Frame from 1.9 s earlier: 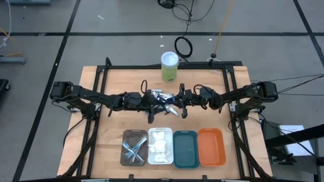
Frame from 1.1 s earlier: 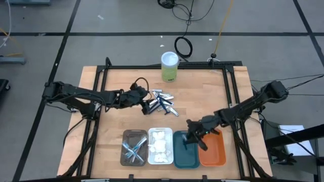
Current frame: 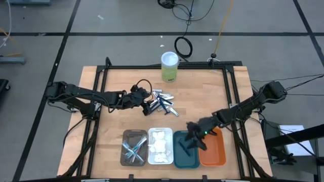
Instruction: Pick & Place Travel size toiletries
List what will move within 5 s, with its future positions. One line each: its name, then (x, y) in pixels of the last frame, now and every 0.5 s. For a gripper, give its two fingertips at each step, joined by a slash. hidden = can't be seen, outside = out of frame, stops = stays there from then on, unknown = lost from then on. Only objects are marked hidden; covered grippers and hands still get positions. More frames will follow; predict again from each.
blue disposable razor: (164, 106) (164, 106) (164, 106) (164, 106) (161, 105) (155, 104) (152, 103) stops
blue disposable razor: (154, 107) (154, 107) hidden hidden hidden hidden (151, 107) (148, 108) (147, 108) (149, 106) (147, 112)
robot's left gripper: (150, 94)/(154, 101) (149, 99)/(153, 105) (153, 107)/(156, 114) (152, 106)/(155, 112) (153, 108)/(154, 109) (154, 107)/(154, 107) (149, 106)/(150, 108) (144, 101)/(147, 106) (144, 103)/(147, 108) (145, 105)/(146, 107) (146, 105)/(146, 105)
robot's right gripper: (187, 150)/(185, 143) (186, 148)/(182, 141) (174, 122)/(172, 113) (173, 118)/(172, 110) stops

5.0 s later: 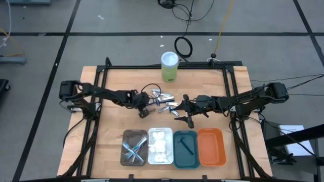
blue disposable razor: (151, 104) (151, 105) (152, 106) (152, 107) (153, 105) (164, 105) (165, 105) (166, 106) (166, 106) (170, 108) (187, 136)
blue disposable razor: (147, 112) (150, 126) stops
blue disposable razor: (150, 104) (151, 105) (151, 105) (152, 106) (153, 105) (164, 106) (165, 106) (166, 107) (167, 107) (173, 108) (177, 109)
robot's left gripper: (146, 105)/(146, 105) (149, 106)/(149, 107) (146, 105)/(148, 111) (147, 110)/(147, 112) (152, 107)/(152, 108) (165, 106)/(165, 107) (166, 107)/(166, 107) (167, 107)/(167, 107) (168, 107)/(168, 108) (167, 109)/(167, 115) (154, 97)/(156, 106)
robot's right gripper: (174, 118)/(173, 110) (174, 118)/(173, 110) (174, 118)/(173, 110) (174, 118)/(173, 110) (174, 117)/(173, 109) (167, 111)/(167, 102) (167, 110)/(167, 102) (167, 110)/(167, 103) (167, 107)/(167, 106) (168, 107)/(168, 107) (188, 143)/(187, 143)

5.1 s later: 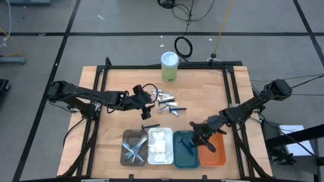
blue disposable razor: (190, 143) (185, 149) stops
blue disposable razor: (150, 126) (150, 126) (150, 126) (150, 126) hidden hidden hidden hidden (133, 106) (135, 104) (146, 100)
robot's left gripper: (152, 96)/(155, 105) (149, 98)/(152, 106) (146, 111)/(147, 120) (147, 116)/(147, 125) (149, 116)/(148, 124) (150, 120)/(148, 127) (148, 112)/(147, 117) (142, 102)/(142, 106) (129, 102)/(130, 108) (129, 107)/(130, 108) (149, 98)/(149, 99)
robot's right gripper: (190, 148)/(189, 147) (190, 155)/(185, 146) (186, 150)/(181, 139) (182, 141)/(178, 131) (180, 137)/(177, 127) (181, 138)/(177, 128) (181, 138)/(177, 128) (181, 138)/(178, 128) (181, 138)/(178, 128) (181, 135)/(177, 126) (173, 119)/(173, 108)

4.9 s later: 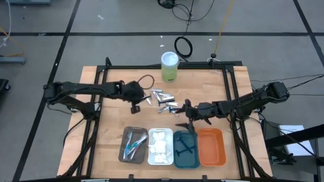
blue disposable razor: (143, 99) (156, 102) (161, 104) (165, 105) (166, 107) (176, 125) (185, 145) (182, 148) (180, 153) stops
robot's left gripper: (142, 100)/(142, 101) (163, 103)/(163, 103) (170, 108)/(170, 108) (170, 108)/(170, 108) (169, 106)/(169, 110) (159, 98)/(161, 109) (153, 90)/(157, 98) stops
robot's right gripper: (175, 124)/(174, 113) (169, 110)/(169, 99) (165, 112)/(165, 100) (164, 108)/(164, 104) (164, 105)/(164, 105) (173, 130)/(172, 129) (185, 150)/(184, 148) (187, 153)/(183, 146) (185, 149)/(180, 141) (180, 116)/(180, 108) (182, 111)/(182, 105)

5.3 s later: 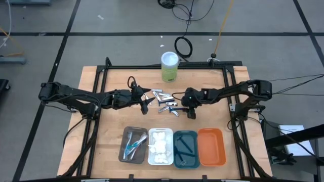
blue disposable razor: (177, 109) (178, 108) (179, 119) (184, 135) (188, 144) stops
robot's left gripper: (152, 90)/(156, 97) (152, 90)/(156, 98) (152, 90)/(156, 98) (152, 90)/(156, 97) (152, 90)/(156, 97) (155, 96)/(159, 102) (159, 94)/(162, 102) (160, 97)/(162, 104) (156, 99)/(157, 105) (157, 103)/(157, 103) (158, 99)/(158, 99)
robot's right gripper: (182, 111)/(182, 106) (182, 109)/(182, 108) (180, 109)/(180, 109) (192, 140)/(191, 139) (190, 145)/(187, 140) (187, 140)/(182, 133) (181, 129)/(178, 122) stops

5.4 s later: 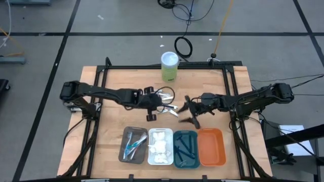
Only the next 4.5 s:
blue disposable razor: (166, 106) (168, 106) (169, 107) (170, 107) (172, 110) (176, 119) (182, 132) (188, 145) (190, 150) (190, 150)
robot's left gripper: (159, 104)/(159, 104) (162, 105)/(162, 105) (163, 105)/(163, 105) (163, 105)/(163, 105) (168, 106)/(169, 108) (161, 101)/(162, 112) (158, 97)/(161, 107) (152, 96)/(156, 104) (146, 99)/(152, 102) (141, 98)/(147, 101)
robot's right gripper: (178, 121)/(176, 113) (173, 113)/(173, 105) (173, 111)/(173, 106) (173, 109)/(173, 107) (174, 109)/(174, 108) (187, 133)/(187, 132) (192, 147)/(190, 144) (189, 146)/(184, 138) (180, 123)/(179, 115) (181, 122)/(179, 114)

